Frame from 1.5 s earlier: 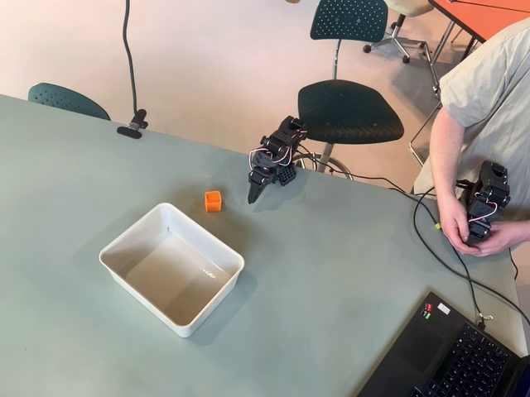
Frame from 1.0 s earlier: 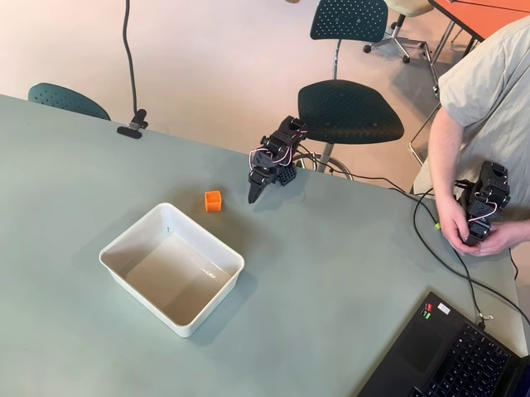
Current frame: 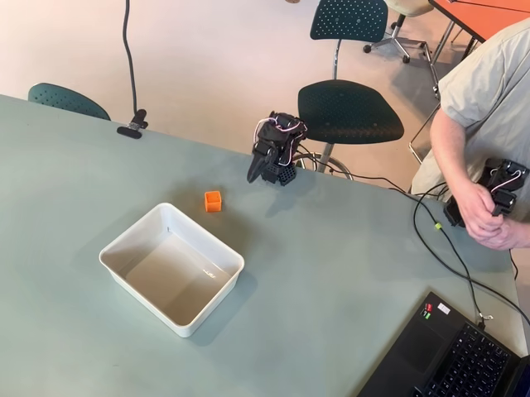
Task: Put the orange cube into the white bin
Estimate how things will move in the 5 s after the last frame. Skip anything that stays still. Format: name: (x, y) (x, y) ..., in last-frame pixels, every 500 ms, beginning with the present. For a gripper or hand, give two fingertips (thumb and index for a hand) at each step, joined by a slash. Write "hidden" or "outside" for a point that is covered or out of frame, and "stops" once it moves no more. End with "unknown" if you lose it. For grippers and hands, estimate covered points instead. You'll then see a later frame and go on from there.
black robot gripper: (248, 181)/(251, 183) (235, 184)/(240, 185) (223, 187)/(230, 188) (213, 190)/(221, 190) (209, 190)/(222, 190) (206, 192)/(224, 190) (198, 192)/(226, 188) (195, 195)/(227, 190) (191, 199)/(224, 196) (188, 203)/(222, 199) (191, 206)/(223, 201)
hand on the left: (493, 208)/(502, 220) (473, 216)/(483, 228) (452, 223)/(464, 236) (436, 229)/(448, 242) (432, 230)/(442, 243) (429, 231)/(435, 245) (425, 231)/(429, 247) (420, 238)/(424, 252) (417, 244)/(421, 257) (413, 246)/(417, 261) (412, 247)/(417, 261)
hand on the right: (497, 222)/(479, 238) (487, 224)/(468, 240) (476, 227)/(456, 241) (468, 229)/(447, 242) (466, 228)/(445, 242) (465, 228)/(442, 243) (463, 226)/(439, 243) (460, 232)/(438, 249) (455, 238)/(433, 255) (452, 241)/(430, 258) (450, 243)/(428, 259)

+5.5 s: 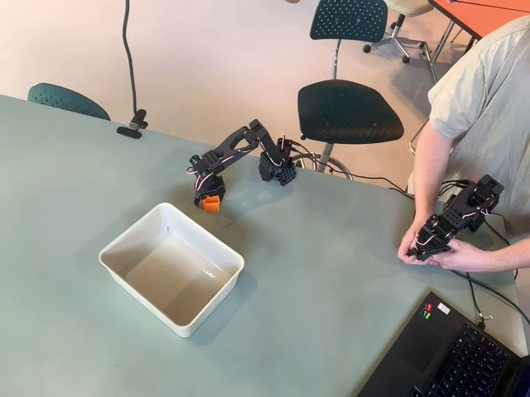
orange cube: (211, 203) (209, 203) (202, 203) (199, 203) (200, 203) (201, 203) (198, 201) (183, 190) (169, 182) (171, 208) (167, 256)
black robot gripper: (196, 205)/(221, 201) (198, 205)/(219, 201) (191, 202)/(211, 199) (187, 199)/(209, 197) (189, 202)/(210, 200) (190, 203)/(210, 201) (188, 200)/(207, 199) (174, 187)/(193, 189) (160, 175)/(181, 180) (166, 193)/(187, 199) (174, 224)/(195, 229)
hand on the left: (412, 247)/(418, 260) (413, 245)/(419, 257) (411, 237)/(415, 250) (408, 243)/(413, 255) (407, 245)/(412, 256) (407, 245)/(412, 257) (406, 240)/(412, 252) (409, 223)/(416, 234) (435, 220)/(443, 236) (469, 249)/(474, 269) (482, 279)/(476, 291)
hand on the right: (450, 243)/(428, 259) (448, 241)/(427, 257) (446, 237)/(423, 252) (445, 240)/(422, 256) (442, 241)/(420, 257) (442, 242)/(420, 257) (441, 239)/(418, 254) (441, 228)/(418, 243) (457, 233)/(436, 246) (481, 259)/(460, 274) (488, 280)/(469, 298)

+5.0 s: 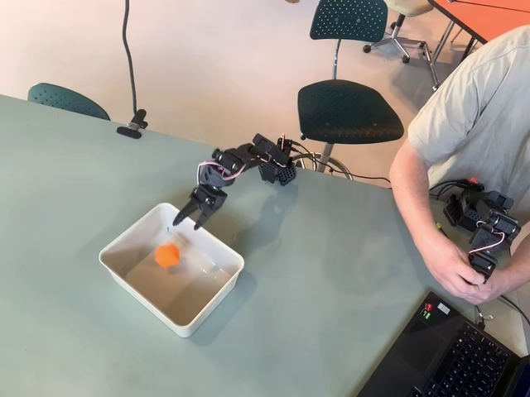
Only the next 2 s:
orange cube: (167, 256) (153, 256) (147, 256) stops
black robot gripper: (174, 224)/(195, 229) (193, 182)/(212, 192) (224, 157)/(238, 165) (239, 171)/(247, 174) (238, 195)/(242, 197)
hand on the left: (482, 279)/(476, 291) (512, 224)/(507, 242) (521, 200)/(516, 216) (499, 212)/(500, 224) (473, 229)/(483, 241)
hand on the right: (488, 280)/(469, 298) (514, 238)/(495, 254) (518, 214)/(496, 227) (502, 221)/(481, 233) (486, 236)/(470, 251)

